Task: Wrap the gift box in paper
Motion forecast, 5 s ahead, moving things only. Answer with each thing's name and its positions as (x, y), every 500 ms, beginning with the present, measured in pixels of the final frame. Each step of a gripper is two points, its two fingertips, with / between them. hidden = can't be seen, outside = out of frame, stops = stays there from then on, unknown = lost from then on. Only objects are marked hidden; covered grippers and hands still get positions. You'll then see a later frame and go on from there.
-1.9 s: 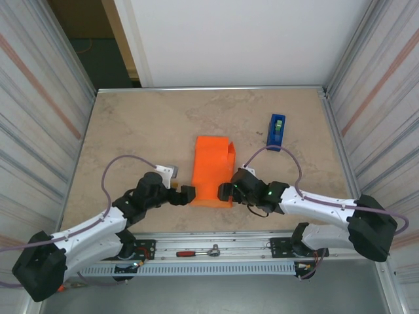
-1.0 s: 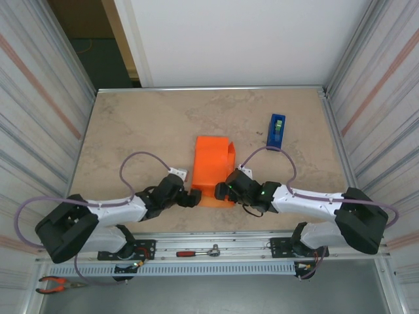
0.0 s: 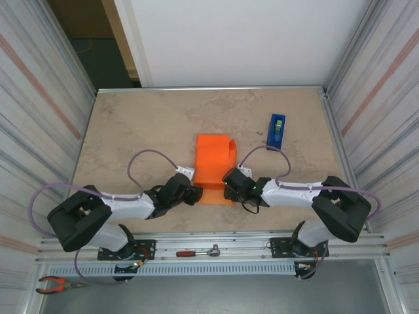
robot's left gripper: (191, 185)/(200, 188) (198, 188)/(199, 189) (197, 187)/(198, 188) (190, 181)/(206, 187) (191, 184)/(204, 189) (197, 185)/(202, 187) (198, 185)/(200, 186) (199, 186)/(200, 186) (194, 183)/(204, 187) (178, 165)/(200, 172) (182, 168)/(203, 176)
robot's right gripper: (228, 191)/(238, 192) (230, 191)/(233, 191) (224, 190)/(236, 192) (231, 189)/(236, 189) (227, 189)/(239, 190) (230, 188)/(235, 189) (231, 189)/(234, 189) (230, 189)/(234, 190) (225, 188)/(234, 190) (227, 185)/(248, 189) (225, 185)/(246, 189)

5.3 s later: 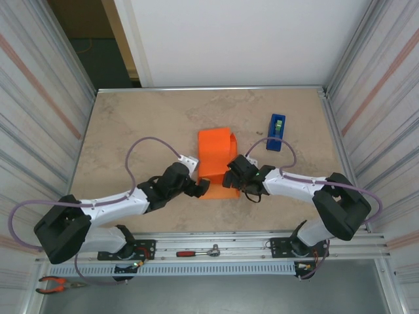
robot's left gripper: (186, 170)/(206, 180) (197, 156)/(215, 172) (199, 160)/(211, 180) (202, 159)/(213, 179) stops
robot's right gripper: (228, 181)/(249, 185) (228, 180)/(248, 184) (233, 186)/(251, 189) (234, 188)/(245, 190) (233, 188)/(243, 190) (234, 190)/(239, 191) (233, 190)/(238, 191) (236, 192)/(241, 194) (235, 191)/(235, 191) (230, 187)/(230, 187) (222, 183)/(227, 185)

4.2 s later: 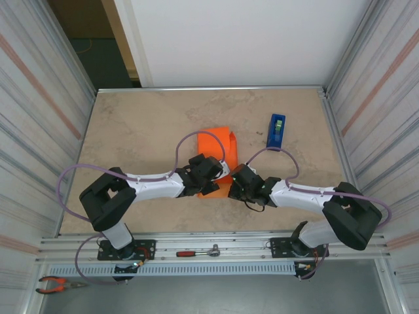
robot's left gripper: (203, 160)/(213, 181) (203, 160)/(213, 181) (203, 160)/(212, 181) (203, 160)/(212, 181) (203, 160)/(212, 181) (203, 160)/(212, 181) (200, 153)/(214, 173) (183, 156)/(203, 168) (177, 162)/(198, 170) (176, 172)/(196, 178) (177, 175)/(197, 180)
robot's right gripper: (233, 190)/(233, 190) (228, 185)/(228, 185) (222, 182)/(229, 185) (247, 184)/(250, 185) (245, 183)/(245, 183) (228, 180)/(228, 180) (225, 180)/(225, 180) (220, 188)/(221, 188) (230, 185)/(232, 186) (241, 187)/(241, 187) (227, 179)/(228, 179)

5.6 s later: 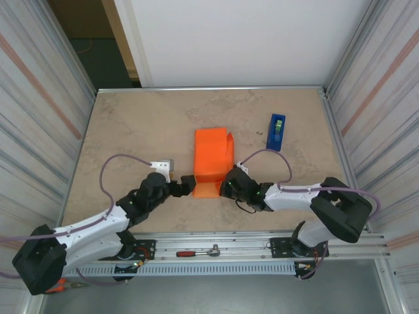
robot's left gripper: (173, 174)/(193, 176) (173, 178)/(189, 178) (181, 183)/(191, 184) (187, 187)/(195, 189) (189, 189)/(196, 191) (196, 186)/(196, 186) (202, 181)/(203, 181) (204, 180)/(213, 181) (190, 174)/(194, 175) (192, 188)/(192, 189) (208, 185)/(208, 185)

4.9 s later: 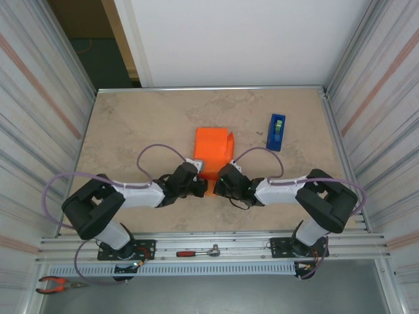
robot's left gripper: (207, 184)/(207, 184) (209, 184)/(209, 184) (194, 157)/(199, 157) (195, 157)/(204, 158) (189, 154)/(200, 155) (193, 162)/(203, 162) (195, 173)/(206, 174) (186, 156)/(202, 158) (185, 147)/(205, 153) (187, 143)/(207, 151) (190, 150)/(209, 157)
robot's right gripper: (217, 186)/(217, 186) (218, 187)/(218, 187) (220, 186)/(221, 186) (221, 181)/(221, 182) (236, 160)/(248, 166) (224, 160)/(237, 166) (223, 165)/(233, 168) (230, 167)/(245, 171) (217, 192)/(217, 192) (203, 192)/(204, 192) (205, 186)/(205, 186)

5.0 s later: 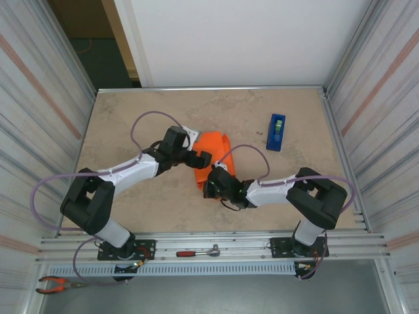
robot's right gripper: (205, 186)/(205, 186) (216, 188)/(217, 188) (223, 193)/(223, 193) (215, 193)/(215, 193) (208, 195)/(209, 195) (216, 194)/(218, 194) (226, 196)/(234, 197) (222, 195)/(228, 197) (222, 195)/(226, 196) (221, 195)/(225, 196) (219, 194)/(225, 196)

